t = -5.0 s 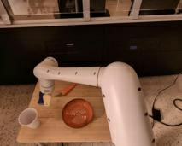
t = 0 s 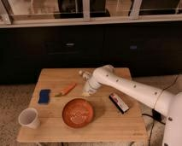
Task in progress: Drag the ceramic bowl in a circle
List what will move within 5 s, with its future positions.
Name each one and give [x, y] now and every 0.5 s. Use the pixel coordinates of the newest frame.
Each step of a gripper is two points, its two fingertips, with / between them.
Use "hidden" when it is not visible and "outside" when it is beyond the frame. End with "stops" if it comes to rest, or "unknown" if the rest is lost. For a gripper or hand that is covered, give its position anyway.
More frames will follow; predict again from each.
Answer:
terracotta ceramic bowl: [78, 113] [78, 113] [78, 114] [77, 114] [77, 115] [77, 115] [77, 116] [77, 116] stops
robot's right gripper: [81, 99]/[82, 92] [83, 99]/[84, 93] [84, 98]/[85, 94] [85, 98]/[86, 95] [85, 101]/[86, 93] [86, 103]/[87, 93] [85, 106]/[86, 91] [80, 106]/[82, 91] [79, 112]/[80, 96] [81, 111]/[82, 99] [83, 101]/[84, 99]

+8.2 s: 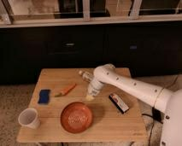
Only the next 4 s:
terracotta ceramic bowl: [76, 117] [76, 117] [76, 117] [77, 117] [77, 117] [78, 115] [78, 114] [82, 114] [84, 113]
robot's right gripper: [85, 103]/[86, 97] [84, 107]/[85, 97] [80, 112]/[83, 96] [79, 113]/[82, 99] [80, 109]/[81, 104] [81, 106]/[81, 106] [81, 106]/[82, 105] [85, 105]/[85, 104] [87, 104]/[87, 104]

